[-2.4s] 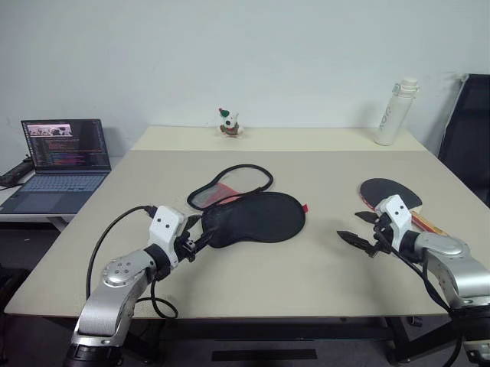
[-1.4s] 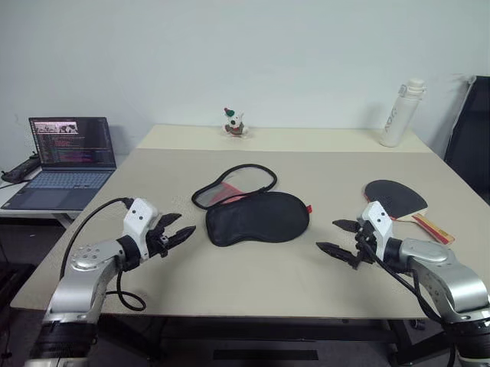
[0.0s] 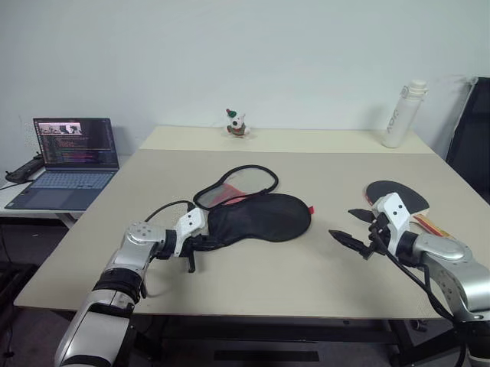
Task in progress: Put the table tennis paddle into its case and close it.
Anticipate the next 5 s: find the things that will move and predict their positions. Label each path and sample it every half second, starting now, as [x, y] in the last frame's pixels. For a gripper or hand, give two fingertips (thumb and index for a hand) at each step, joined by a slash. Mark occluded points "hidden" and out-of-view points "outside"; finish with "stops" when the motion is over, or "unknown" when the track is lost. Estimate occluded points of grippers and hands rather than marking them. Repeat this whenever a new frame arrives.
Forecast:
black and red paddle case: [253, 208] [263, 207] [267, 205] [266, 205] [263, 205] [261, 204] [273, 204] [286, 203] stops
table tennis paddle: [403, 205] [402, 204] [400, 204] [398, 203] [396, 202] [395, 202] stops
green plush zipper charm: hidden [237, 197] [237, 198] [235, 198] [234, 198] [233, 198] [241, 196] [253, 195] stops
left gripper: [217, 239]/[224, 245] [265, 235]/[270, 240] [300, 224]/[304, 228] [265, 212]/[273, 220] [230, 207]/[242, 217] [225, 208]/[237, 217] [228, 207]/[240, 217] [234, 205]/[245, 215] [236, 204]/[247, 215] [245, 204]/[256, 215] [250, 203]/[260, 214]
right gripper: [328, 230]/[348, 211] [336, 228]/[355, 209] [339, 230]/[359, 211] [322, 219]/[342, 206] [299, 215]/[314, 204] [293, 218]/[298, 210] [313, 215]/[315, 212] [328, 214]/[331, 211] [331, 205]/[348, 202] [377, 209]/[400, 202] [392, 215]/[412, 208]

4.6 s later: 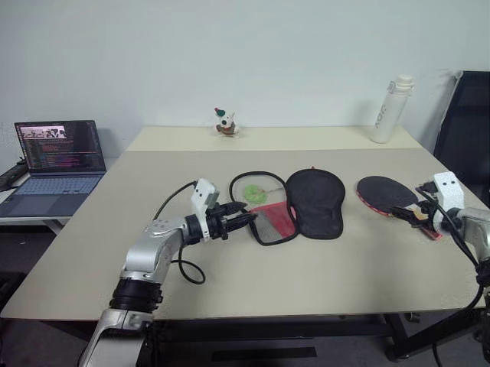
table tennis paddle: [393, 202] [391, 200] [390, 199] [388, 202] [387, 232] [387, 232] [388, 218] [389, 204] [362, 170] [316, 183] [313, 190]
left gripper: [247, 204]/[258, 215] [250, 203]/[260, 214] [253, 201]/[263, 214] [256, 201]/[266, 214] [263, 203]/[272, 217] [261, 212]/[268, 227] [262, 209]/[268, 225] [262, 206]/[269, 223] [262, 206]/[268, 223] [260, 209]/[267, 226] [259, 210]/[266, 227]
right gripper: [389, 210]/[412, 203] [393, 217]/[412, 209] [397, 223]/[412, 216] [401, 234]/[413, 227] [406, 276]/[418, 267] [391, 252]/[410, 244] [394, 238]/[409, 231] [396, 224]/[408, 217] [368, 191]/[379, 186] [321, 201]/[328, 196] [319, 209]/[327, 204]

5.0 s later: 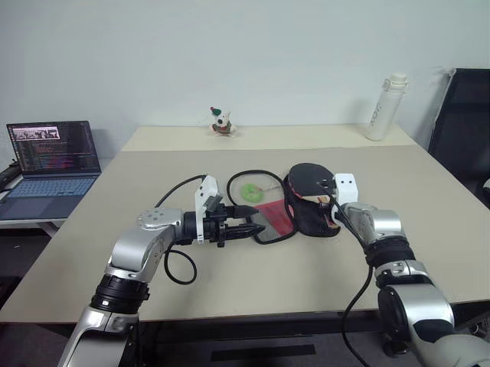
black and red paddle case: [285, 206] [285, 206] [286, 206] [289, 205] [300, 200] [314, 199] [314, 198] [309, 198] [303, 198] [280, 212] [294, 250]
table tennis paddle: [313, 190] [313, 193] [314, 194] [318, 194] [324, 195] [315, 194] [315, 194] [310, 194] [304, 194] [282, 208] [294, 243]
green plush zipper charm: [252, 193] [252, 193] [253, 193] [256, 192] [260, 191] [253, 192] [252, 192] [249, 193] [244, 194] [234, 193] [250, 208]
left gripper: [259, 210]/[266, 227] [259, 209]/[266, 226] [235, 204]/[243, 216] [227, 204]/[230, 206] [265, 197]/[267, 200] [318, 165]/[322, 168] [250, 192]/[253, 194] [243, 189]/[245, 191] [240, 194]/[241, 196] [241, 226]/[242, 229] [255, 246]/[256, 249]
right gripper: [319, 209]/[327, 204] [318, 211]/[327, 206] [316, 205]/[336, 194] [322, 206]/[345, 191] [337, 208]/[360, 193] [360, 203]/[384, 192] [333, 195]/[355, 192] [319, 207]/[332, 204] [313, 209]/[316, 206] [289, 223]/[292, 221] [306, 263]/[309, 260]

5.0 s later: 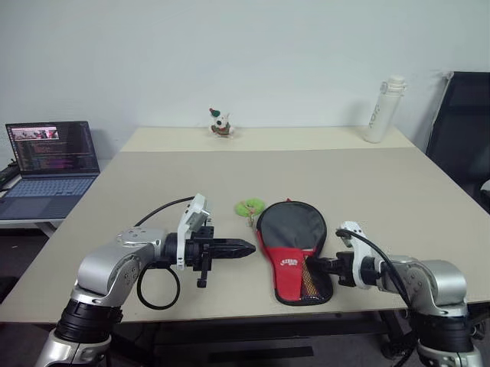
black and red paddle case: [294, 250] [297, 257] stops
left gripper: [255, 246]/[256, 249] [256, 247]/[257, 250] [253, 242]/[254, 245] [246, 231]/[247, 233] [240, 211]/[243, 215] [243, 199]/[260, 207] [243, 209]/[256, 218] [250, 213]/[255, 216] [253, 204]/[257, 207] [268, 199]/[272, 202] [288, 196]/[292, 199]
right gripper: [306, 263]/[309, 260] [309, 271]/[313, 268] [310, 264]/[318, 258] [312, 245]/[332, 231] [271, 249]/[289, 233] [265, 248]/[283, 232] [265, 231]/[283, 217] [263, 240]/[279, 225] [263, 244]/[279, 228] [265, 249]/[281, 233] [268, 257]/[284, 240]

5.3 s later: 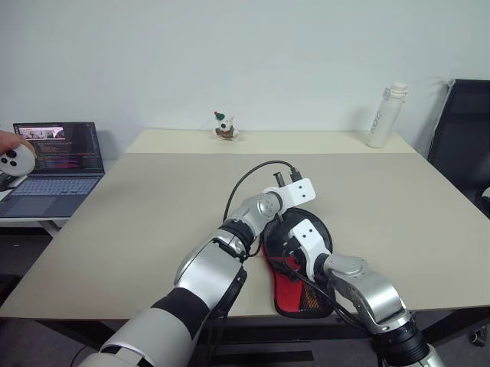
green plush zipper charm: hidden [322, 194] hidden hidden [315, 209] [315, 208] [316, 208] [316, 208] [315, 208] [314, 209] [323, 212]
left gripper: [300, 194]/[303, 197] [315, 195]/[318, 198] [318, 201]/[322, 204] [290, 194]/[297, 201] [243, 177]/[256, 189] [277, 207]/[287, 227] [280, 221]/[291, 240] [279, 223]/[290, 242] [285, 228]/[295, 248] [292, 232]/[301, 252] [297, 232]/[305, 254]
right gripper: [270, 261]/[286, 244] [270, 261]/[286, 244] [267, 263]/[283, 246] [269, 268]/[286, 250] [276, 274]/[295, 255] [308, 233]/[327, 223] [315, 198]/[335, 196] [313, 202]/[326, 200] [310, 210]/[316, 207] [309, 211]/[315, 208] [319, 214]/[324, 211]
human hand: [17, 144]/[35, 155] [11, 152]/[36, 159] outside outside outside outside outside outside outside outside outside

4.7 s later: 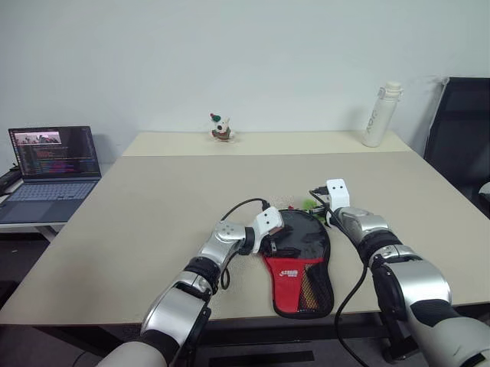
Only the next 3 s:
black and red paddle case: [296, 261] [302, 263] [306, 264] [312, 267] [312, 267] [309, 266] [305, 263]
table tennis paddle: [297, 253] [302, 255] [307, 257] [312, 259] [312, 259] [310, 258] [306, 255]
green plush zipper charm: [315, 209] [328, 214] [348, 270] [367, 342] [354, 350] [332, 337] [324, 331]
left gripper: [292, 232]/[301, 252] [299, 232]/[308, 255] [303, 234]/[311, 257] [308, 236]/[317, 258] [308, 236]/[317, 258] [309, 239]/[315, 261] [248, 226]/[260, 247]
right gripper: [310, 211]/[315, 208] [325, 216]/[330, 213] [346, 269]/[350, 266] [364, 338]/[367, 333] [347, 343]/[350, 337] [338, 279]/[345, 259] [351, 217]/[361, 205]

